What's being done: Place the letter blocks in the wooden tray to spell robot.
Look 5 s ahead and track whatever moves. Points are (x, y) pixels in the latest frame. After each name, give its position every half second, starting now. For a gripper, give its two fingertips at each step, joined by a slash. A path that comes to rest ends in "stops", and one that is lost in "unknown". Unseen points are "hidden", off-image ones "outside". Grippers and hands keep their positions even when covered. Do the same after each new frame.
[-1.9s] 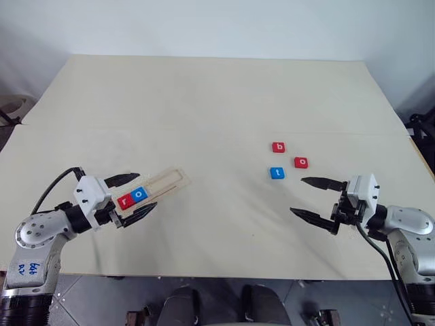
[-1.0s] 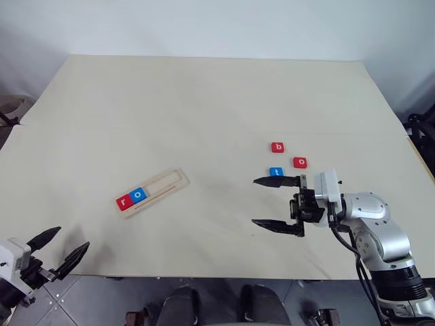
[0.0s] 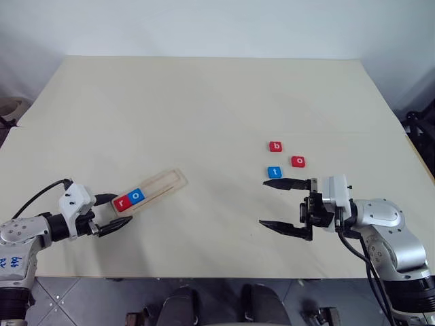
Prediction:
wooden tray: (150, 194) (168, 192) (224, 201) (234, 203) (239, 204) (240, 204) (239, 204) (235, 204) stops
red letter r block: (122, 203) (141, 199) (194, 198) (206, 199) (212, 199) (213, 199) (211, 199) (208, 200) (207, 200) stops
blue letter o block: (136, 196) (154, 194) (209, 198) (220, 200) (226, 200) (227, 200) (225, 200) (222, 200) stops
red letter b block: (275, 147) (279, 147) (278, 147) (277, 146) (278, 146) (279, 146) (277, 146) (273, 145) (271, 145) (266, 143) (291, 161)
left gripper: (118, 195)/(133, 217) (138, 191)/(149, 213) (195, 188)/(197, 215) (206, 188)/(208, 215) (184, 178)/(192, 206) (168, 173)/(181, 202) (170, 174)/(184, 202) (176, 171)/(189, 201) (181, 174)/(192, 208) (179, 175)/(192, 206) (186, 170)/(196, 202)
right gripper: (262, 183)/(259, 221) (277, 185)/(269, 220) (327, 200)/(308, 228) (343, 207)/(317, 230) (342, 180)/(314, 196) (330, 160)/(303, 172) (317, 155)/(292, 166) (299, 143)/(274, 153) (276, 138)/(258, 149) (270, 139)/(261, 147) (297, 161)/(285, 168)

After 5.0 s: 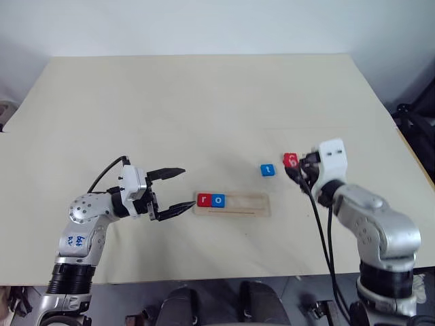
red letter b block: (291, 161) (290, 183) (289, 196) (289, 196) (286, 196) (253, 196) (237, 197) (234, 201) stops
left gripper: (186, 170)/(196, 202) (183, 173)/(194, 203) (182, 176)/(192, 208) (181, 182)/(190, 216) (184, 184)/(192, 219) (184, 182)/(193, 217) (182, 183)/(192, 216) (181, 182)/(192, 215) (181, 181)/(193, 214) (183, 178)/(194, 211) (183, 177)/(194, 209)
right gripper: (297, 161)/(285, 168) (307, 178)/(288, 188) (310, 188)/(297, 211) (296, 184)/(296, 213) (285, 188)/(286, 205) (250, 189)/(250, 204) (234, 189)/(234, 203) (232, 188)/(232, 209) (245, 184)/(244, 208) (241, 201)/(241, 204) (290, 195)/(280, 207)

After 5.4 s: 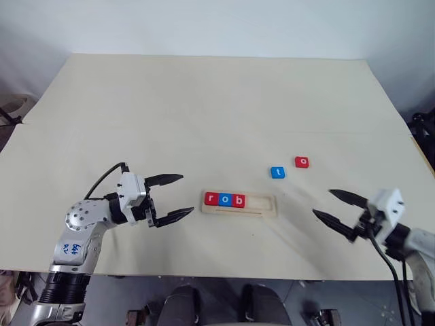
red letter o block: (302, 162) (297, 161) (297, 160) (297, 160) (296, 160) (296, 159) (299, 171) (302, 193) (296, 200) (299, 202) (287, 198)
left gripper: (184, 176)/(194, 208) (186, 172)/(196, 201) (189, 172)/(199, 202) (190, 172)/(201, 202) (191, 172)/(202, 202) (191, 172)/(202, 202) (193, 172)/(204, 201) (196, 171)/(206, 201) (192, 173)/(203, 202) (191, 179)/(200, 212) (193, 186)/(199, 221)
right gripper: (328, 190)/(312, 210) (351, 196)/(326, 214) (325, 164)/(300, 176) (314, 159)/(289, 171) (312, 162)/(287, 174) (304, 157)/(289, 167) (303, 166)/(293, 174) (311, 184)/(294, 192) (320, 183)/(300, 201) (301, 184)/(297, 209) (286, 187)/(285, 206)

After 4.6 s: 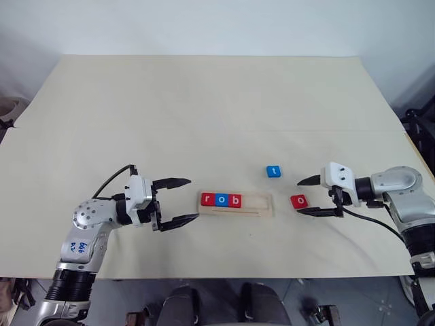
red letter o block: (299, 202) (284, 197) (257, 199) (249, 201) stops
blue letter t block: (273, 171) (272, 171) (272, 171) hidden (273, 171) (273, 171) (272, 171) (273, 171) (274, 170) (280, 174) (288, 191)
left gripper: (191, 181)/(200, 214) (194, 187)/(199, 223) (191, 190)/(197, 225) (191, 189)/(198, 224) (193, 186)/(200, 221) (194, 181)/(201, 215) (193, 180)/(201, 213) (191, 180)/(199, 212) (191, 179)/(200, 211) (193, 177)/(202, 210) (196, 177)/(205, 210)
right gripper: (297, 184)/(296, 211) (283, 188)/(283, 204) (256, 192)/(255, 206) (247, 191)/(248, 209) (271, 180)/(268, 200) (320, 184)/(305, 203) (330, 182)/(310, 200) (291, 164)/(270, 175) (280, 163)/(265, 171) (286, 169)/(274, 177) (301, 185)/(283, 196)

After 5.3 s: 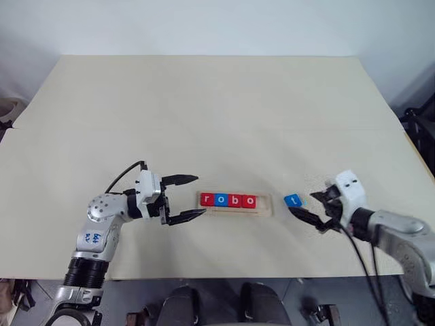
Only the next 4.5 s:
blue letter t block: (293, 201) (287, 200) (281, 198) (275, 197) (264, 200) (264, 202) (263, 202) stops
left gripper: (198, 177)/(207, 210) (196, 179)/(205, 211) (194, 179)/(203, 212) (192, 180)/(202, 213) (192, 178)/(202, 211) (192, 179)/(202, 211) (191, 179)/(202, 213) (191, 179)/(201, 212) (182, 179)/(192, 211) (162, 179)/(173, 210)
right gripper: (310, 194)/(288, 208) (305, 190)/(291, 206) (291, 190)/(283, 206) (277, 190)/(276, 205) (265, 190)/(265, 207) (266, 189)/(266, 208) (276, 199)/(276, 201) (269, 202)/(269, 204) (277, 197)/(276, 209) (298, 187)/(292, 219)

